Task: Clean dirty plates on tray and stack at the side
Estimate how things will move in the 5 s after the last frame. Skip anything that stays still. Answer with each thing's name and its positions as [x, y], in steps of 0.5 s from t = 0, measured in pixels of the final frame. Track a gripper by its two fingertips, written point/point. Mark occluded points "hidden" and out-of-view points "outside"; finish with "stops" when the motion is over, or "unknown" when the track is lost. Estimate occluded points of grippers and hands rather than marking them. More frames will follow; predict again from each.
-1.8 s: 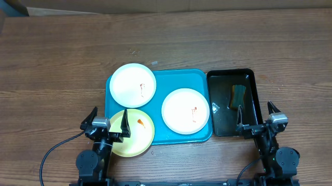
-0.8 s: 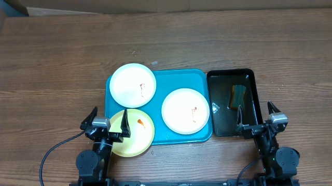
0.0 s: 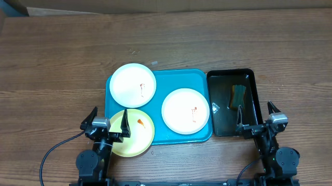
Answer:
robot's right gripper: [240, 107]/[267, 103] [240, 107]/[267, 103] [240, 107]/[267, 103] [240, 107]/[267, 103] [240, 107]/[267, 103] [239, 107]/[267, 102] [250, 105]/[280, 102] [236, 101]/[263, 101] [236, 89]/[252, 93] [233, 86]/[249, 91] [231, 86]/[246, 90]

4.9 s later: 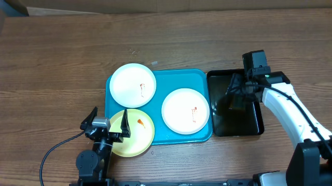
robot's left gripper: [98, 108]/[125, 110] [92, 103]/[122, 106] [85, 93]/[120, 102] [109, 70]/[135, 69] [151, 93]/[161, 94] [158, 102]/[165, 102] [159, 101]/[166, 102] [159, 100]/[166, 101] [159, 100]/[166, 101] [161, 102]/[166, 103] [164, 104]/[164, 104]
robot's right gripper: [231, 86]/[247, 91] [229, 85]/[247, 90] [227, 83]/[247, 88] [226, 86]/[252, 92] [227, 90]/[252, 96] [227, 91]/[251, 97] [225, 94]/[247, 99] [224, 100]/[247, 105] [227, 103]/[248, 107] stops

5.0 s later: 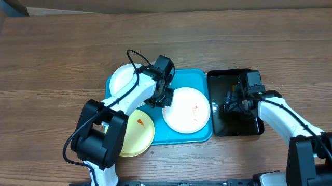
green and yellow sponge: [238, 97] [238, 101] [238, 104] [238, 107] [238, 110] [238, 110] [237, 109] [237, 109] [237, 109] [236, 109] [234, 107]
robot's right gripper: [228, 103]/[247, 106] [237, 113]/[237, 113] [229, 110]/[245, 113] [238, 109]/[240, 109] [232, 100]/[247, 103] [233, 100]/[247, 103] [230, 101]/[246, 104] [234, 107]/[243, 109] [236, 109]/[241, 110] [238, 109]/[238, 109] [237, 100]/[237, 100]

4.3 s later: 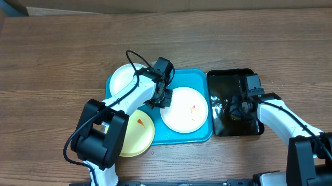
white plate: [184, 110] [184, 109] [183, 108] [183, 106] [181, 103] stops
green and yellow sponge: [237, 110] [235, 108] [232, 106] [232, 105] [234, 105] [232, 94] [219, 91] [199, 99] [196, 102] [190, 106] [190, 106]
robot's right gripper: [238, 109]/[239, 109] [240, 105]/[240, 105] [232, 102]/[232, 102] [233, 105]/[233, 105] [239, 104]/[239, 104] [238, 100]/[238, 100] [208, 86]/[208, 86] [198, 99]/[198, 99] [197, 102]/[197, 102] [186, 108]/[186, 108] [191, 106]/[198, 105]

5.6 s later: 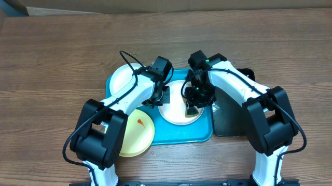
green and yellow sponge: [191, 106] [193, 105] [194, 102] [196, 93] [212, 91] [233, 98] [233, 101] stops
robot's right gripper: [188, 110]/[197, 108] [194, 107]/[195, 107] [193, 108]/[193, 108] [178, 110]/[178, 110] [217, 91]/[218, 91] [229, 102]/[242, 104] [225, 97]/[241, 100] [223, 100]/[243, 104] [225, 109]/[242, 113] [228, 97]/[236, 99] [224, 87]/[248, 92]

